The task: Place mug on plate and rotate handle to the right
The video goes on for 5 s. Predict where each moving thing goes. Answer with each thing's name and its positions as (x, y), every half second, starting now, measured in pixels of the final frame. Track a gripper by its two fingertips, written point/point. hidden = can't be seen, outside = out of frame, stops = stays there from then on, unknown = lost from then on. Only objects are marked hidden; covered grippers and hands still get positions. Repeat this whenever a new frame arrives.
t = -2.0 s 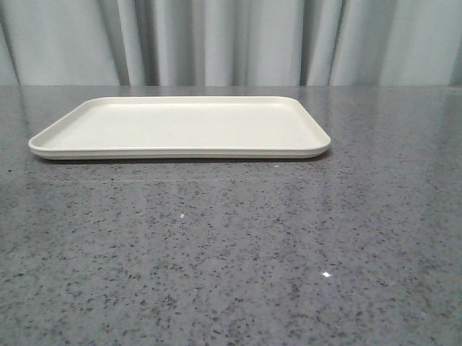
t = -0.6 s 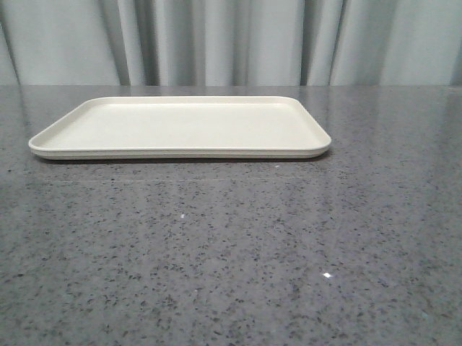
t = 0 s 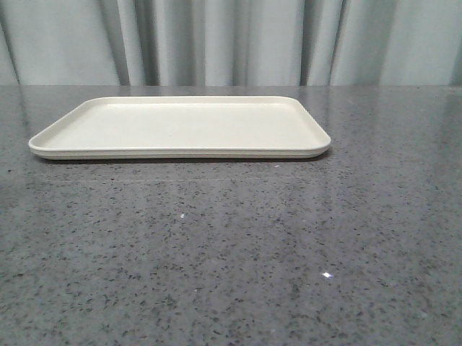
white smiley mug with black handle: hidden hidden hidden hidden hidden hidden hidden (1, 14) (95, 30) (182, 63) (188, 98)
left gripper: outside outside outside outside outside outside outside outside outside (134, 43)/(144, 40) (144, 78)/(154, 74)

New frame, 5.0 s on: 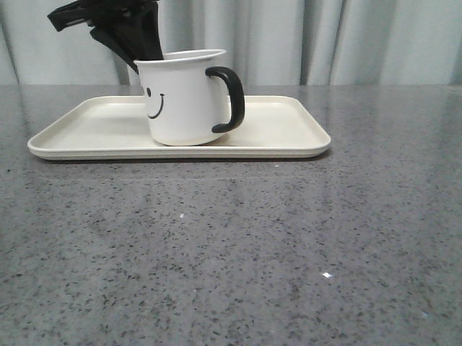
white smiley mug with black handle: (188, 98) (189, 97) (192, 99) (192, 99) (192, 99) (192, 99) (192, 99) (192, 99) (192, 99) (192, 99) (194, 88)
left gripper: (144, 78)/(154, 74) (145, 78)/(155, 74) (138, 86)/(168, 78) (136, 66)/(178, 58) outside outside outside outside outside outside outside

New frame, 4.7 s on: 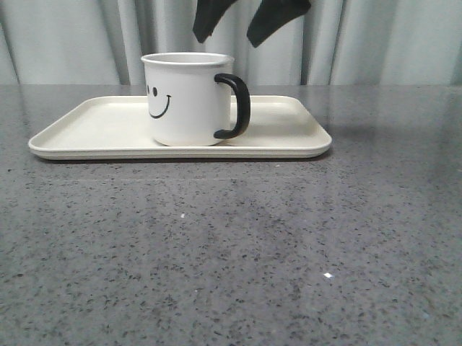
white smiley mug with black handle: (192, 99) (195, 81) (198, 62) (201, 44) (188, 72) (183, 84) (180, 92) (180, 95) (179, 98) stops
right gripper: (200, 43)/(254, 47) outside outside outside (188, 43)/(196, 43) (184, 56)/(192, 55) (181, 64)/(190, 64) (181, 68)/(190, 67) (181, 71)/(190, 70) (182, 72)/(191, 71) outside

